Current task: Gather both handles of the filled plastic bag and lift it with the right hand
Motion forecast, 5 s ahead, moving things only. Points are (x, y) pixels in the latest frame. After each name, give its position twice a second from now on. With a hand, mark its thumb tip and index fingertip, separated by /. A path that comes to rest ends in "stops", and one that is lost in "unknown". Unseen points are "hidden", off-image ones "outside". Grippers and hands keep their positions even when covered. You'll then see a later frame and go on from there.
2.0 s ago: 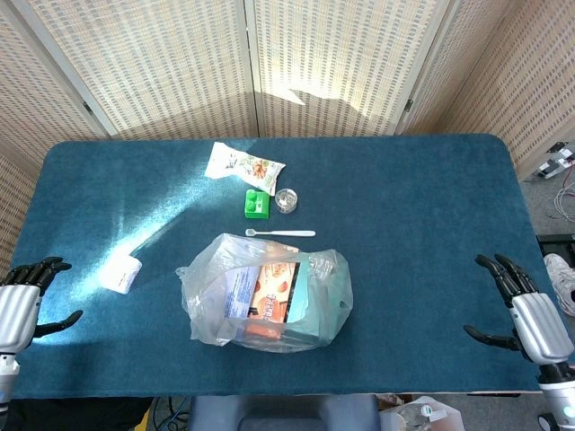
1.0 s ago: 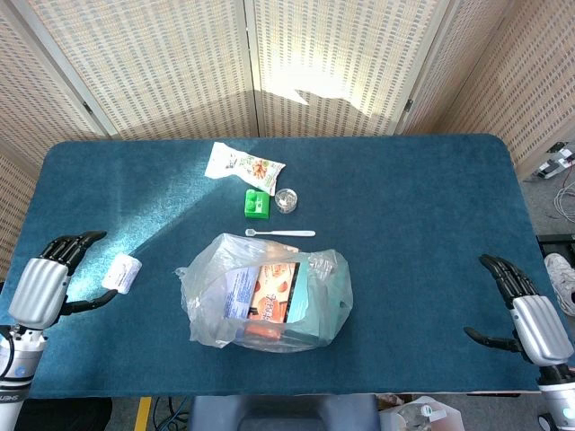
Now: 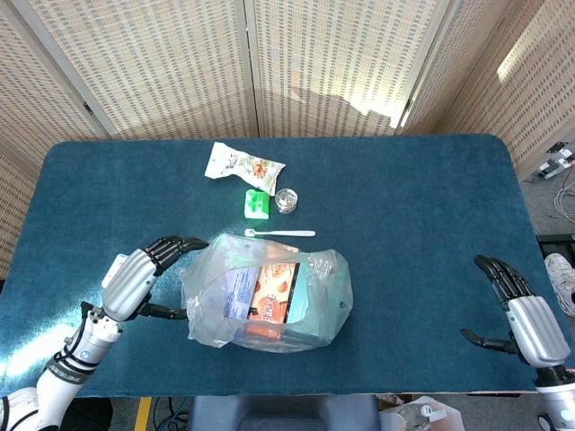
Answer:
filled translucent plastic bag: (267, 294) (268, 294) (267, 293) (259, 292) (257, 292) (260, 293) (259, 293) (256, 292) (249, 292) (244, 292) (241, 292)
left robot hand: (199, 312)/(208, 244) (225, 293)/(231, 241) (203, 254)/(217, 228) (172, 249)/(186, 225) (170, 254)/(185, 230) (176, 260)/(191, 237) (179, 263)/(195, 241) (173, 257)/(189, 234) (170, 243)/(180, 210) (170, 233)/(176, 196) (167, 227)/(171, 191)
right robot hand: (461, 330)/(474, 260) (464, 330)/(479, 259) (460, 331)/(473, 259) (423, 349)/(420, 268) (383, 356)/(358, 271) (345, 353)/(321, 272) (319, 353)/(280, 276) (292, 352)/(250, 278) (281, 351)/(239, 278) (268, 348)/(224, 270) (262, 344)/(220, 262)

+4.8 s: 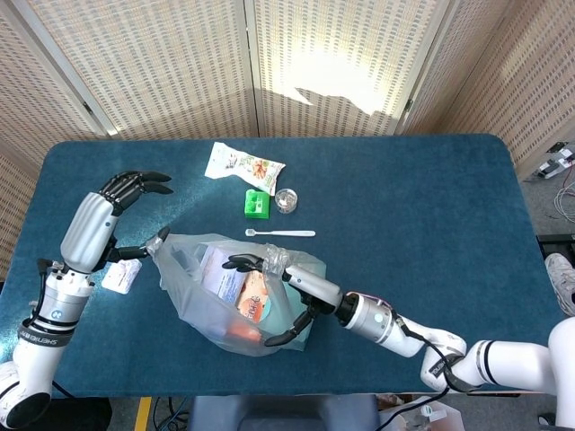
filled translucent plastic bag: (242, 292) (239, 292) (232, 292) (223, 289) (220, 288) (222, 290) (224, 291) (228, 293) (227, 295) (225, 294) (231, 295)
left robot hand: (168, 227)/(172, 191) (166, 227)/(170, 190) (163, 224)/(166, 188) (162, 213)/(163, 171) (170, 207)/(172, 163) (182, 212)/(186, 163) (194, 214)/(200, 165) (206, 218)/(214, 169) (217, 224)/(226, 176) (226, 229)/(238, 183) (227, 228)/(238, 180)
right robot hand: (265, 344)/(223, 266) (257, 343)/(216, 256) (277, 332)/(219, 262) (273, 332)/(221, 260) (265, 334)/(215, 251) (245, 329)/(199, 245) (230, 329)/(191, 245) (216, 329)/(185, 247) (204, 330)/(175, 250) (192, 326)/(166, 252) (186, 324)/(164, 260)

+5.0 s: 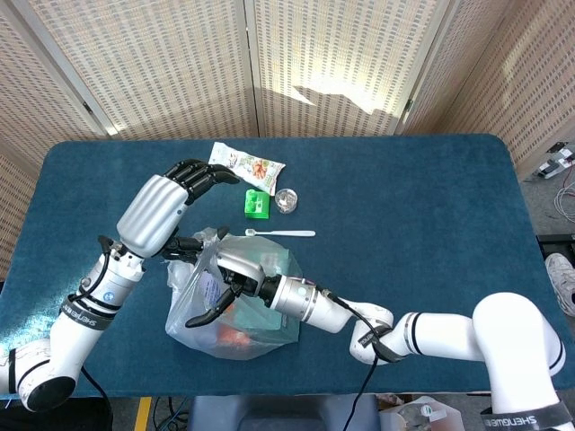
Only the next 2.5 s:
filled translucent plastic bag: (231, 295) (231, 295) (229, 293) (229, 293) (232, 289) (237, 270)
left robot hand: (227, 228)/(239, 181) (217, 225)/(226, 168) (176, 222)/(177, 160) (129, 218)/(121, 153) (95, 237)/(83, 174) (82, 256)/(70, 194)
right robot hand: (186, 325)/(164, 258) (182, 316)/(163, 287) (182, 303)/(174, 286) (184, 286)/(186, 289) (193, 243)/(193, 267) (197, 218)/(195, 249)

